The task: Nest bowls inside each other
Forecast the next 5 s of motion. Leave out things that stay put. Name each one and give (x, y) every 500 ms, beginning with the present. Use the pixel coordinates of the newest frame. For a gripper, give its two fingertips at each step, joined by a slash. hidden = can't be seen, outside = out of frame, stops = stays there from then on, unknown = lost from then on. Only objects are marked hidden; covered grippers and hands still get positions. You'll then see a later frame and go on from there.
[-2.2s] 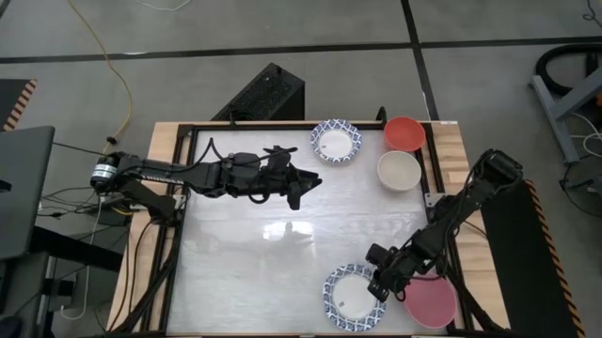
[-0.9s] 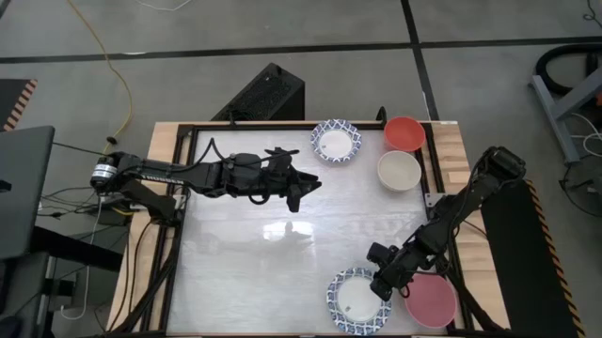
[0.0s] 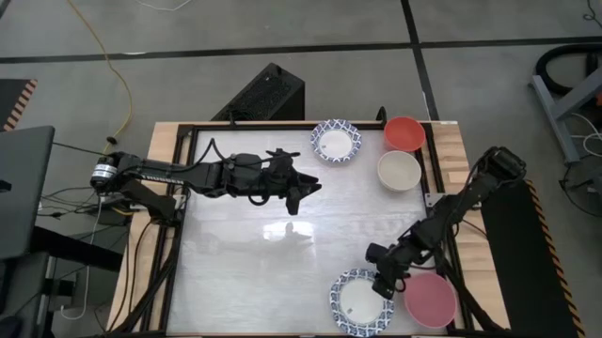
robot's left gripper: (319, 180)/(322, 185) (319, 180)/(322, 185) (319, 180)/(322, 185) (319, 180)/(321, 186) (319, 180)/(321, 186) (319, 176)/(321, 181) (311, 154)/(314, 158) (300, 144)/(304, 146) (290, 131)/(295, 135) (287, 125)/(292, 128) (286, 121)/(291, 124)
robot's right gripper: (376, 290)/(379, 283) (376, 289)/(379, 282) (375, 284)/(378, 277) (372, 261)/(375, 252) (352, 235)/(355, 225) (341, 203)/(345, 195) (341, 166)/(349, 161) (354, 149)/(362, 150) (350, 152)/(357, 156) (350, 157)/(357, 162) (342, 156)/(348, 161)

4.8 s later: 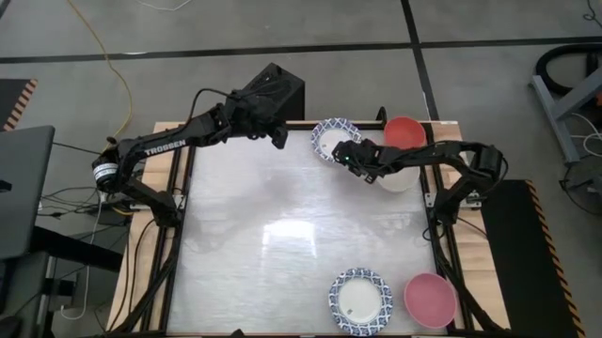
blue patterned paper plate: (336, 140) (328, 141) (328, 141) (328, 141) (321, 145) (316, 149) (311, 159) (303, 164) (303, 156) (314, 153) (333, 155)
robot's left gripper: (287, 121)/(291, 125) (286, 121)/(291, 125) (285, 123)/(290, 127) (285, 123)/(289, 127) (285, 123)/(290, 127) (286, 125)/(291, 129) (288, 124)/(292, 128) (282, 123)/(286, 127) (281, 134)/(285, 138) (286, 140)/(290, 143) (297, 148)/(300, 151)
robot's right gripper: (342, 157)/(348, 162) (341, 151)/(346, 156) (344, 150)/(347, 154) (344, 152)/(345, 153) (335, 156)/(335, 157) (332, 153)/(333, 153) (327, 163)/(328, 163) (320, 169)/(320, 169) (319, 164)/(319, 164) (334, 155)/(334, 155) (354, 160)/(354, 160)

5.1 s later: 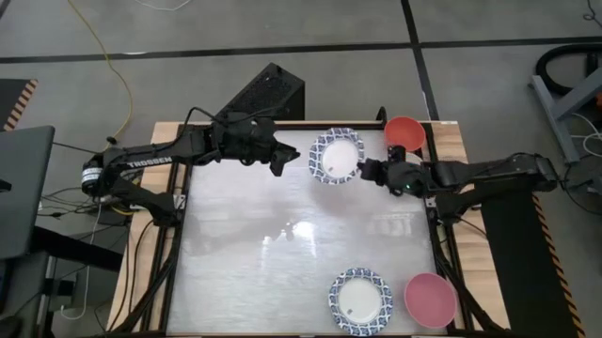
blue patterned paper plate: (337, 156) (342, 169) (347, 177) (346, 195) (348, 224) (353, 249) (361, 272) (367, 284) (371, 291) stops
robot's left gripper: (297, 149)/(300, 153) (301, 153)/(304, 157) (305, 155)/(308, 159) (306, 155)/(308, 159) (306, 160)/(309, 164) (306, 161)/(309, 166) (305, 159)/(308, 163) (305, 158)/(308, 163) (304, 156)/(308, 160) stops
robot's right gripper: (358, 163)/(358, 163) (365, 179)/(366, 179) (375, 189)/(375, 189) (375, 207)/(375, 207) (380, 230)/(380, 230) (381, 255)/(381, 255) (392, 271)/(392, 271) (397, 281)/(397, 281) (398, 284)/(398, 284) (398, 286)/(398, 286) (393, 291)/(393, 290)

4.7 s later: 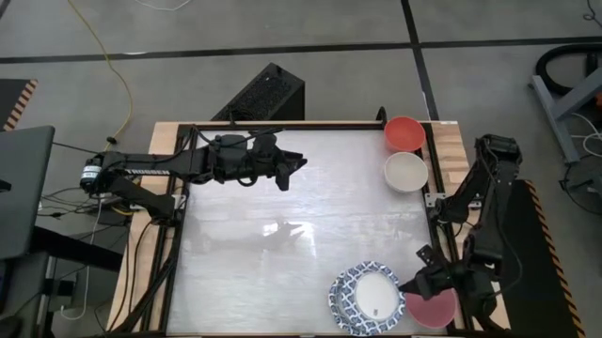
blue patterned paper plate: (373, 295) (367, 295) (364, 302) (364, 302) (364, 301) (363, 301) (361, 299) stops
robot's left gripper: (304, 155)/(307, 159) (303, 152)/(307, 156) (303, 152)/(307, 157) (303, 152)/(307, 156) (303, 152)/(307, 156) (303, 152)/(307, 156) (302, 150)/(306, 154) (301, 149)/(306, 154) (301, 149)/(305, 154) (305, 154)/(308, 159) (304, 191)/(305, 195)
robot's right gripper: (398, 289)/(399, 289) (393, 291)/(393, 291) (390, 299)/(391, 299) (389, 295)/(389, 295) (392, 295)/(392, 295) (393, 296)/(393, 296) (389, 290)/(391, 289) (388, 290)/(392, 288) (388, 289)/(392, 288) (388, 290)/(390, 288) (391, 222)/(388, 218)

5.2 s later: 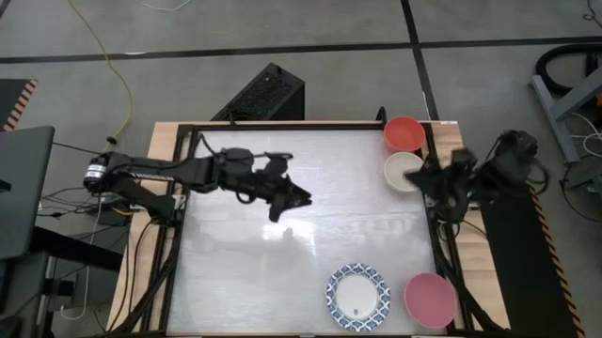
robot's left gripper: (311, 195)/(312, 201) (297, 92)/(298, 97) (298, 118)/(300, 123) (287, 48)/(290, 58) (333, 93)/(332, 100) (336, 84)/(340, 93) (314, 169)/(317, 176) (350, 160)/(352, 170) (304, 131)/(307, 138) (296, 195)/(298, 201) (315, 228)/(315, 234)
robot's right gripper: (403, 178)/(401, 174) (401, 172)/(400, 168) (435, 107)/(436, 103) (418, 124)/(421, 121) (452, 87)/(454, 83) (432, 125)/(433, 121) (446, 97)/(448, 93) (444, 106)/(446, 105) (410, 161)/(411, 158) (414, 148)/(415, 147) (423, 214)/(426, 212)

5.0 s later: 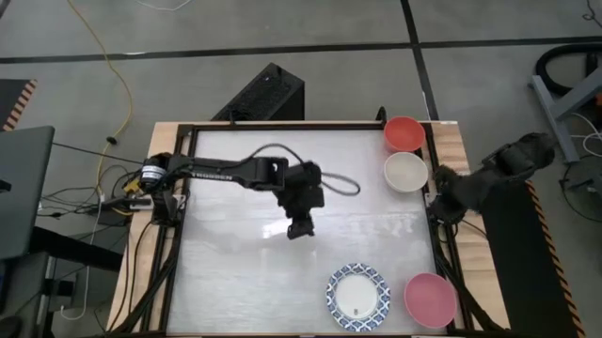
pink bowl: (430, 300) (430, 300) (430, 300) (430, 300) (430, 300) (428, 300) (421, 298) (422, 302) (421, 303) (394, 281) (368, 267)
robot's left gripper: (315, 228)/(315, 234) (326, 186)/(327, 191) (330, 178)/(332, 185) (331, 184)/(333, 192) (332, 184)/(334, 194) (329, 186)/(330, 196) (329, 188)/(330, 196) (329, 194)/(331, 201) (337, 192)/(335, 200) (328, 186)/(321, 198) (313, 191)/(310, 208)
robot's right gripper: (423, 214)/(426, 212) (420, 263)/(422, 257) (435, 276)/(438, 261) (430, 277)/(431, 263) (427, 282)/(427, 268) (425, 279)/(426, 271) (423, 281)/(424, 281) (430, 288)/(430, 287) (429, 289)/(429, 289) (398, 266)/(398, 265) (370, 248)/(370, 247)

